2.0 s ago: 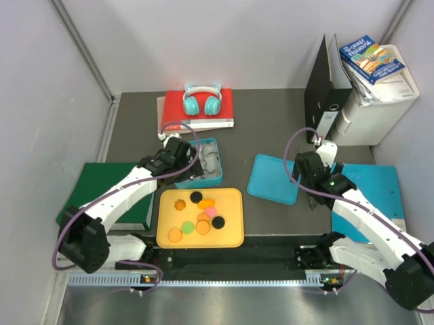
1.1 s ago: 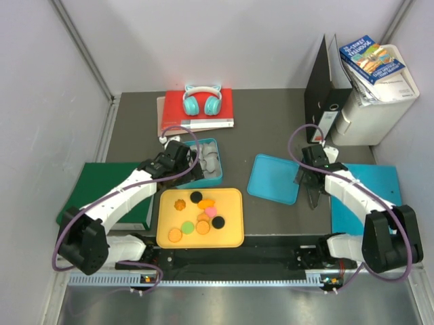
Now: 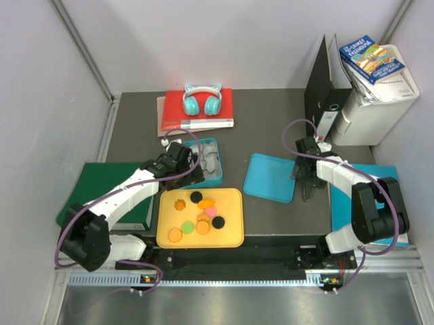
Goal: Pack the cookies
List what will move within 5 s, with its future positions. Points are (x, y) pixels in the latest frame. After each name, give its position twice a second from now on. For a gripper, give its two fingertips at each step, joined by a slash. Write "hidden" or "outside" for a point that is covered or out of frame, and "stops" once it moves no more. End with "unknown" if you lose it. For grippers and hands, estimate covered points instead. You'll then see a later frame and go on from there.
metal tongs: (309, 179) (308, 177) (308, 176) (309, 175) (310, 174) (311, 174) (313, 173) (299, 163) (271, 164) (242, 192) (243, 223)
robot's left gripper: (181, 185)/(202, 179) (181, 186)/(203, 180) (182, 187)/(203, 181) (182, 188)/(204, 181) (182, 188)/(204, 182) (182, 189)/(204, 182) (182, 189)/(203, 183) (182, 189)/(203, 183) (171, 173)/(194, 166) (161, 171)/(184, 163) (160, 172)/(184, 165)
robot's right gripper: (299, 180)/(317, 186) (299, 176)/(315, 183) (298, 173)/(319, 182) (301, 168)/(321, 177) (301, 167)/(319, 176) (303, 168)/(317, 175) (306, 172)/(317, 177) (299, 163)/(312, 167) (267, 166)/(279, 165) (249, 201)/(259, 193) (251, 229)/(260, 218)

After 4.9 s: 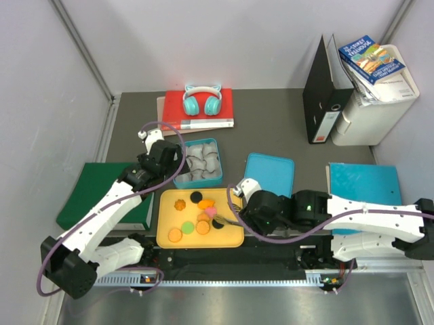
metal tongs: (243, 222) (238, 233) (234, 237) (233, 238) (233, 234) (239, 206) (230, 176) (225, 164) (223, 160) (222, 161) (223, 170)
black sandwich cookie: (218, 222) (218, 222) (218, 222) (218, 222) hidden hidden hidden hidden hidden hidden (209, 150)
robot's left gripper: (160, 172)/(184, 164) (160, 178)/(183, 170) (160, 180)/(183, 172) (161, 182)/(184, 174) (160, 182)/(183, 174) (156, 181)/(179, 172) (156, 182)/(179, 173) (157, 182)/(180, 174) stops
robot's right gripper: (251, 228)/(260, 217) (250, 238)/(259, 226) (244, 240)/(252, 227) (242, 238)/(248, 229) (245, 231)/(251, 223) (246, 197)/(252, 191) (232, 170)/(239, 164) (224, 157)/(230, 152) (224, 159)/(230, 154) (222, 160)/(231, 153) (227, 166)/(236, 159)

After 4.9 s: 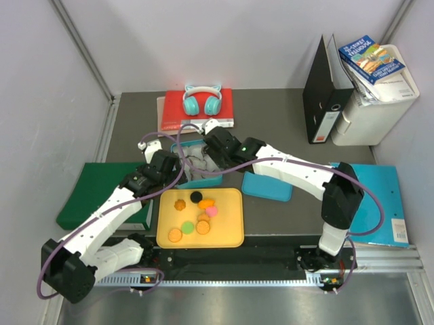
metal tongs: (222, 160) (227, 197) (223, 226) (218, 239) (216, 242) (217, 239) (219, 239) (214, 243) (210, 245) (206, 242) (223, 218)
robot's right gripper: (223, 159)/(232, 152) (231, 202)/(239, 192) (230, 230)/(237, 219) (227, 244)/(233, 231) (230, 246)/(236, 235) (233, 236)/(239, 226) (232, 236)/(239, 224) (227, 242)/(233, 229) (222, 245)/(228, 233) (224, 243)/(228, 233) (230, 213)/(235, 204)

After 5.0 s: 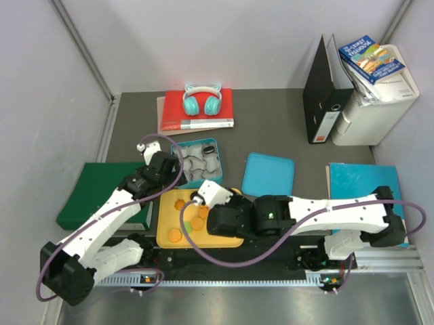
metal tongs: (224, 217) (217, 226) (213, 234) (212, 238) (212, 237) (213, 234) (220, 221) (233, 182) (223, 166) (214, 159) (212, 156)
round orange biscuit: (197, 223) hidden hidden hidden hidden hidden hidden (219, 144) (206, 151) (197, 146) (196, 144)
robot's left gripper: (158, 185)/(181, 177) (158, 184)/(181, 176) (158, 186)/(181, 178) (158, 187)/(181, 179) (159, 188)/(182, 179) (159, 188)/(182, 180) (157, 188)/(180, 179) (144, 184)/(166, 172) (145, 186)/(168, 174) stops
robot's right gripper: (231, 210)/(237, 201) (222, 226)/(228, 215) (219, 238)/(224, 226) (220, 241)/(224, 229) (221, 240)/(227, 227) (222, 238)/(227, 228) (226, 227)/(230, 219) (240, 178)/(247, 172) (225, 170)/(231, 163) (215, 163)/(221, 157) (211, 158)/(217, 152)

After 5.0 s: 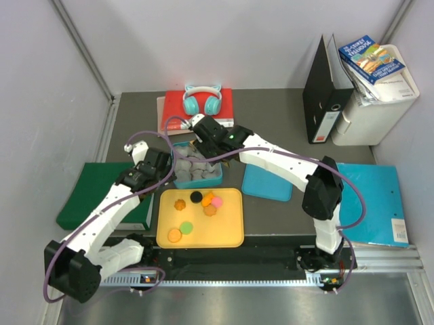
metal tongs: (212, 156) (211, 156) (221, 160) (217, 180) (213, 200) (210, 207) (210, 208) (210, 207) (212, 206) (217, 195) (221, 176)
robot's right gripper: (211, 157)/(218, 152) (209, 157)/(218, 149) (222, 164)/(233, 155) (237, 213)/(246, 201) (221, 211)/(230, 199) (214, 213)/(221, 200) (212, 212)/(219, 200) (215, 211)/(220, 202) (217, 211)/(222, 203) (222, 199)/(227, 191) (228, 175)/(234, 168)

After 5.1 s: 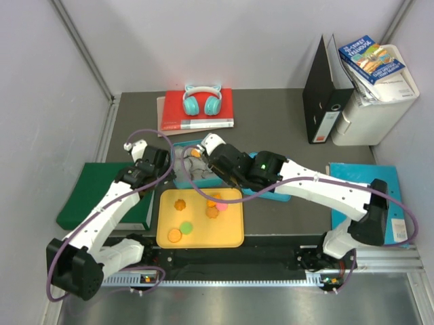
metal tongs: (222, 173) (214, 169) (214, 170) (214, 170) (219, 172) (232, 200) (231, 220) (225, 225) (224, 225) (225, 217) (230, 192)
robot's right gripper: (228, 173)/(235, 166) (215, 167)/(220, 160) (214, 168)/(219, 161) (212, 170)/(220, 160) (217, 170)/(226, 160) (240, 211)/(248, 199) (239, 225)/(246, 214) (232, 227)/(239, 216) (230, 225)/(235, 216) (232, 217)/(237, 209) (239, 192)/(244, 184)

